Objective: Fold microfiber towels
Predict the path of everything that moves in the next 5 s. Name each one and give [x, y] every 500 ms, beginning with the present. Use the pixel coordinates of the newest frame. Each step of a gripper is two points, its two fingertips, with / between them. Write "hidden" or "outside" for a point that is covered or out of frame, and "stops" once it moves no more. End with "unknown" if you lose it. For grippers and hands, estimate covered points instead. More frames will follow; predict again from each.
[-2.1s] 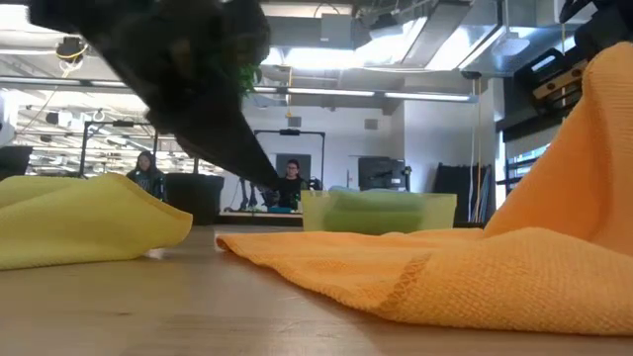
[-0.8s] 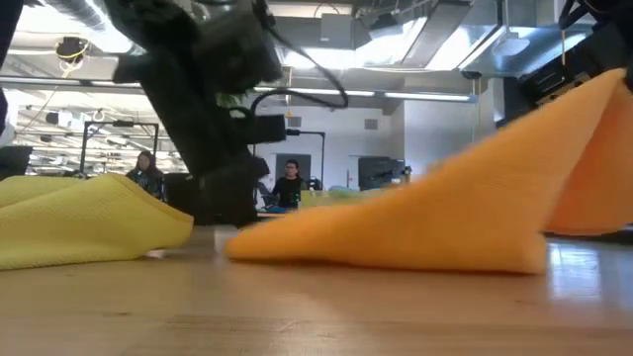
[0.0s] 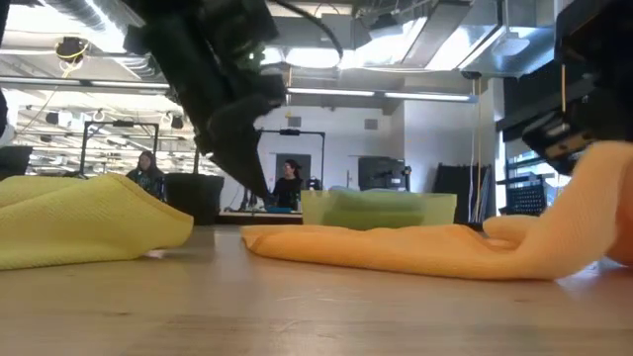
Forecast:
robot's left gripper: [267, 196]/[267, 196] [312, 114]/[312, 114] [291, 49]/[291, 49] [286, 85]/[286, 85] [293, 120]/[293, 120] [290, 169]/[290, 169] [291, 178]/[291, 178] stops
robot's right gripper: outside outside/[605, 189] outside outside [521, 120]/[482, 144] [496, 216]/[482, 230] [505, 228]/[490, 246] [488, 227]/[480, 241] [487, 211]/[475, 228] [487, 220]/[478, 232] [490, 209]/[479, 224]

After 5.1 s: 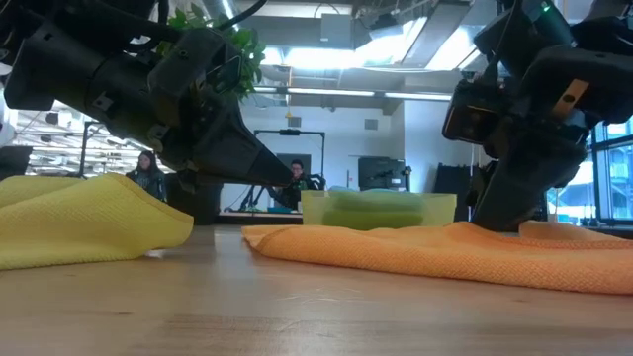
orange microfiber towel: [475, 256] [470, 248] [467, 241] [467, 234] [467, 236] [469, 238] [469, 236] [461, 227] [455, 223] [452, 228] [451, 233]
robot's left gripper: [293, 178]/[293, 178] [295, 174]/[295, 174] [357, 100]/[358, 92] [391, 133]/[400, 125] [432, 139]/[446, 136] [432, 150]/[444, 153] [445, 132]/[445, 132] [421, 118]/[421, 118] [395, 101]/[395, 101] [385, 118]/[385, 118] [382, 124]/[382, 124]
robot's right gripper: [486, 207]/[475, 223] [443, 208]/[438, 213] [425, 159]/[424, 159] [439, 142]/[438, 143] [438, 140]/[437, 141] [460, 156]/[458, 157] [460, 155]/[456, 157] [576, 169]/[517, 190] outside outside outside

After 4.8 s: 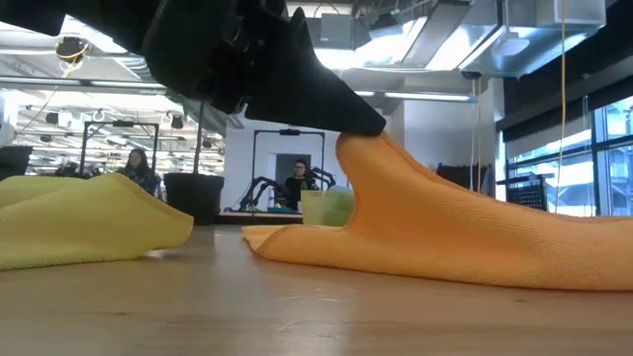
orange microfiber towel: [451, 231] [449, 237] [440, 222] [422, 139] [410, 162] [412, 211] [422, 228] [430, 240] [433, 243] stops
robot's left gripper: [383, 122]/[383, 122] [385, 135]/[385, 135] [357, 95]/[357, 95] outside outside [297, 91]/[297, 91] [292, 167]/[292, 167] [296, 193]/[296, 193] [292, 193]/[295, 196] [303, 139]/[308, 137] [290, 43]/[291, 30]
robot's right gripper: outside outside outside outside outside outside [601, 211]/[601, 211] [565, 226]/[565, 226] [566, 239]/[565, 236] [585, 235]/[574, 218] [588, 199]/[573, 182]

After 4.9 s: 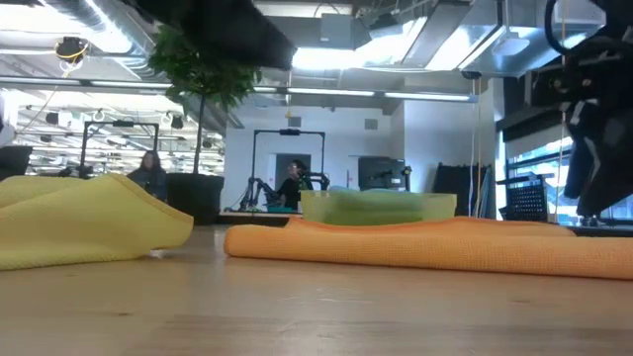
robot's left gripper: [294, 63]/[296, 54] [263, 44]/[262, 31] [274, 64]/[274, 53] [274, 65]/[274, 54] [274, 68]/[275, 57] [296, 169]/[301, 166] [311, 171]/[317, 165] [311, 169]/[316, 163] [311, 169]/[316, 163] [312, 200]/[317, 197] [312, 201]/[316, 197]
robot's right gripper: [589, 204]/[575, 186] [567, 173]/[556, 157] [539, 155]/[537, 142] [560, 156]/[553, 142] [552, 143]/[547, 130] [539, 148]/[537, 141] [511, 149]/[511, 148] [486, 165]/[486, 165] [495, 152]/[494, 153] [495, 151]/[494, 152] [498, 183]/[498, 183]

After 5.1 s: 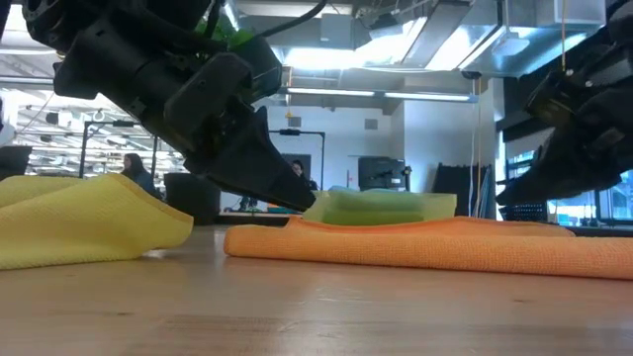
robot's left gripper: [311, 202]/[315, 199] [280, 238]/[285, 239] [286, 238]/[292, 240] [298, 232]/[301, 236] [310, 192]/[312, 195] [379, 99]/[383, 92] [382, 207]/[386, 209] [381, 203]/[384, 204] [358, 161]/[360, 160] [318, 196]/[320, 197] [326, 184]/[326, 184]
robot's right gripper: [498, 189]/[498, 189] [516, 222]/[516, 222] [532, 240]/[532, 240] [537, 224]/[537, 224] [515, 174]/[514, 174] [453, 149]/[453, 149] [480, 189]/[480, 189] [523, 213]/[523, 213] [570, 233]/[570, 233] [543, 234]/[543, 233] [551, 238]/[551, 237]

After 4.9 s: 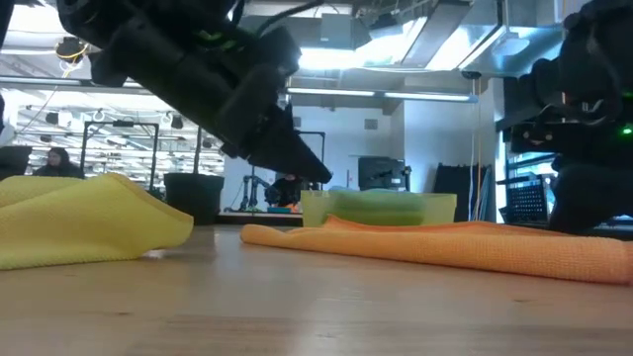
robot's left gripper: [331, 175]/[331, 175] [307, 220]/[307, 220] [286, 237]/[286, 237] [287, 235]/[289, 236] [300, 167]/[303, 165] [332, 23]/[324, 8] [375, 89]/[364, 91] [387, 213]/[359, 261] [379, 231]/[351, 276] [402, 243]/[370, 296] [399, 270]/[397, 275]
robot's right gripper: [550, 238]/[550, 237] [554, 239]/[554, 238] [558, 246]/[558, 245] [578, 252]/[577, 252] [595, 265]/[594, 265] [584, 262]/[584, 262] [581, 261]/[581, 261] [580, 261]/[580, 261] [579, 259]/[578, 259] [578, 259]/[577, 259] [571, 254]/[570, 254]

